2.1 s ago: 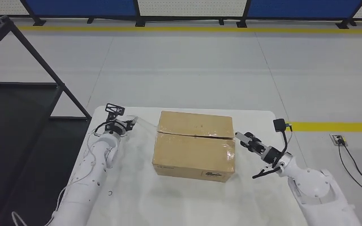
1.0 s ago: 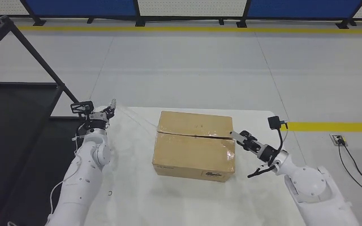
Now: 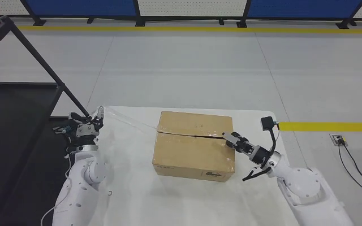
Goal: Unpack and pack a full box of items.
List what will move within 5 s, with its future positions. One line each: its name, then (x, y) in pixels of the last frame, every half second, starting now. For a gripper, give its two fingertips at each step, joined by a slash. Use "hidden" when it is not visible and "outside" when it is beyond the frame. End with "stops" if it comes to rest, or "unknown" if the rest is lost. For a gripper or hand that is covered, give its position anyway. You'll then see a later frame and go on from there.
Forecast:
clear packing tape strip: (126, 118) (124, 127) (125, 135) (131, 145) stops
robot's left gripper: (72, 115)/(103, 107) (67, 131)/(99, 120) (66, 146)/(93, 130) (65, 146)/(95, 135) (61, 143)/(98, 145) (72, 137)/(104, 139) (78, 136)/(109, 141) (115, 142)/(142, 165) (131, 152)/(154, 178) (135, 152)/(159, 177) (135, 151)/(159, 176)
robot's right gripper: (224, 134)/(230, 137) (222, 135)/(229, 138) (217, 136)/(225, 137) (212, 141)/(222, 139) (223, 133)/(233, 131) (238, 135)/(241, 137) (239, 146)/(232, 144) (237, 191)/(226, 172) (230, 193)/(225, 180) (242, 139)/(232, 152) (230, 122)/(226, 139)

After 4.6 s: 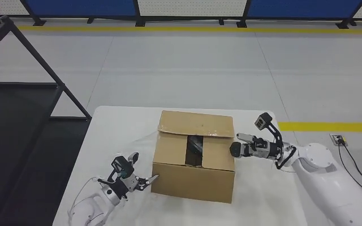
robot's left gripper: (135, 152)/(159, 176) (135, 151)/(159, 176) (134, 150)/(158, 175) (130, 150)/(155, 174) (127, 152)/(152, 176) (123, 152)/(148, 175) (78, 142)/(111, 153) (73, 144)/(105, 153) (90, 149)/(122, 166) (120, 144)/(150, 168) (103, 137)/(137, 148)
robot's right gripper: (239, 134)/(231, 150) (229, 117)/(225, 135) (221, 89)/(225, 105) (208, 91)/(224, 100) (202, 97)/(220, 108) (196, 99)/(211, 109) (189, 129)/(199, 132) (174, 144)/(186, 148) (163, 134)/(171, 141) (141, 137)/(152, 139) (141, 141)/(150, 141)

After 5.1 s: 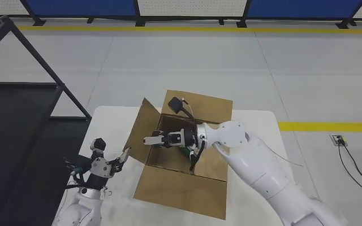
robot's left gripper: (97, 139)/(131, 149) (83, 150)/(114, 152) (83, 153)/(113, 153) (78, 152)/(110, 154) (103, 145)/(136, 162) (102, 139)/(136, 148) (96, 140)/(128, 145) (102, 146)/(134, 154) (94, 142)/(128, 150) (94, 139)/(133, 153) (145, 128)/(175, 156)
robot's right gripper: (145, 141)/(154, 140) (169, 139)/(174, 136) (175, 142)/(188, 137) (162, 147)/(178, 145) (132, 141)/(148, 138) (122, 137)/(140, 135) (147, 137)/(157, 130) (194, 138)/(196, 130) (202, 137)/(202, 130) (207, 137)/(206, 131) (248, 143)/(238, 138)

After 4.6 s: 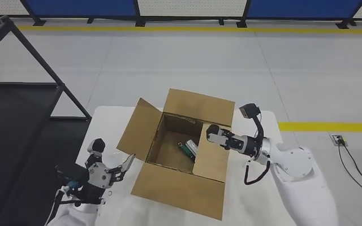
robot's left gripper: (96, 139)/(136, 156) (152, 128)/(180, 156) (148, 125)/(176, 146) (179, 136)/(198, 135) (197, 147)/(218, 146) (206, 137)/(226, 140) (230, 137)/(251, 144) (245, 144)/(268, 154) (241, 142)/(263, 152) (242, 142)/(264, 153) (206, 115)/(225, 129)
robot's right gripper: (210, 137)/(208, 131) (250, 146)/(240, 142) (249, 147)/(239, 143) (279, 159)/(263, 149) (291, 164)/(273, 152) (289, 169)/(271, 154) (291, 180)/(274, 160) (294, 195)/(271, 171) (276, 193)/(260, 171) (263, 194)/(254, 176) (260, 175)/(258, 165)

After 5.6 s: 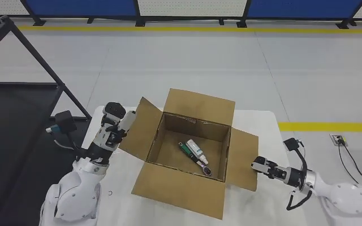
small white bottle: (197, 151) (197, 151) (197, 151) (197, 151) (197, 151) (197, 151) (196, 151) (194, 151) (189, 149) (179, 144) (231, 130)
robot's left gripper: (116, 104)/(134, 114) (91, 106)/(99, 112) (75, 109)/(79, 112) (42, 123)/(37, 125) (56, 118)/(57, 119) (54, 120)/(53, 122) (51, 120)/(49, 122) (47, 120)/(44, 123) (51, 120)/(50, 123) (65, 117)/(67, 121) (80, 116)/(85, 120)
robot's right gripper: (253, 165)/(256, 163) (250, 162)/(253, 161) (217, 156)/(232, 141) (186, 152)/(210, 135) (176, 156)/(201, 138) (184, 152)/(202, 142) (190, 152)/(202, 145) (192, 155)/(201, 149) (185, 150)/(191, 145) (170, 142)/(175, 135) (220, 131)/(229, 127)

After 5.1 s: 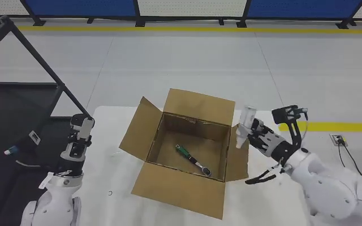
small white bottle: (245, 127) (263, 147) (262, 157) (260, 158) hidden hidden hidden hidden hidden (259, 158) (259, 158)
robot's left gripper: (84, 115)/(90, 121) (91, 117)/(99, 122) (98, 118)/(108, 124) (96, 116)/(107, 122) (90, 114)/(99, 120) (59, 112)/(60, 113) (43, 116)/(36, 117) (48, 118)/(39, 119) stops
robot's right gripper: (238, 125)/(247, 123) (258, 145)/(266, 147) (259, 156)/(266, 158) (254, 154)/(271, 159) (256, 140)/(282, 147) (225, 124)/(259, 110) (173, 153)/(197, 127) (177, 159)/(199, 137) (179, 161)/(200, 139) (183, 163)/(198, 148) (188, 164)/(198, 155)

